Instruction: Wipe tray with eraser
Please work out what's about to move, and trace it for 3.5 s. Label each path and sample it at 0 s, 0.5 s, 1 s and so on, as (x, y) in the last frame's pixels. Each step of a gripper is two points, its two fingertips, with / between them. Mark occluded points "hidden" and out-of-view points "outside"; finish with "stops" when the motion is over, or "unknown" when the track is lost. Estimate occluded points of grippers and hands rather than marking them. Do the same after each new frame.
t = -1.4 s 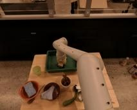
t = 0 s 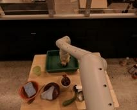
black eraser: (64, 65) (60, 66) (61, 67) (62, 66) (63, 65) (63, 65) (62, 67) (65, 66)
robot's right gripper: (65, 62)/(63, 61) (60, 63)/(59, 62) (61, 64)/(60, 64) (66, 63)/(65, 63) (67, 61)/(65, 61) (62, 62)/(61, 62) (62, 64)/(61, 64) (66, 63)/(64, 63)

